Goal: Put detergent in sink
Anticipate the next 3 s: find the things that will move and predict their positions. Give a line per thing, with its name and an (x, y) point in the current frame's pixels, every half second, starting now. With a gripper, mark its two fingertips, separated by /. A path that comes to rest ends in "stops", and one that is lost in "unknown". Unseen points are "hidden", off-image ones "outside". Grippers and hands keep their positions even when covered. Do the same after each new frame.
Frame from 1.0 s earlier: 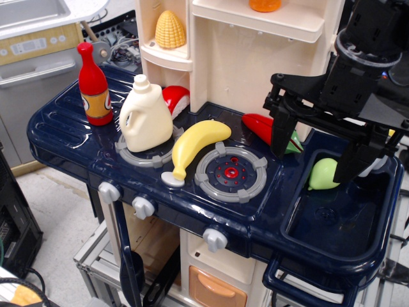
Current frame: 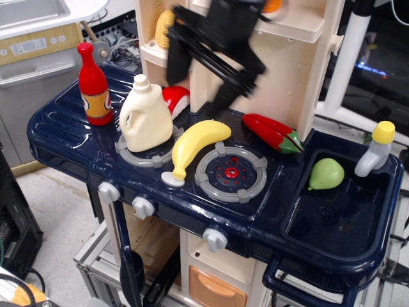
cream detergent jug: (146, 117) (146, 117) (146, 117) (146, 117) (146, 118) (144, 122) (157, 110)
black robot gripper: (172, 84)/(211, 117) (153, 66)/(187, 98) (138, 74)/(166, 106) (130, 78)/(156, 109) (131, 90)/(160, 122) (137, 99)/(158, 122) (157, 86)/(177, 107)

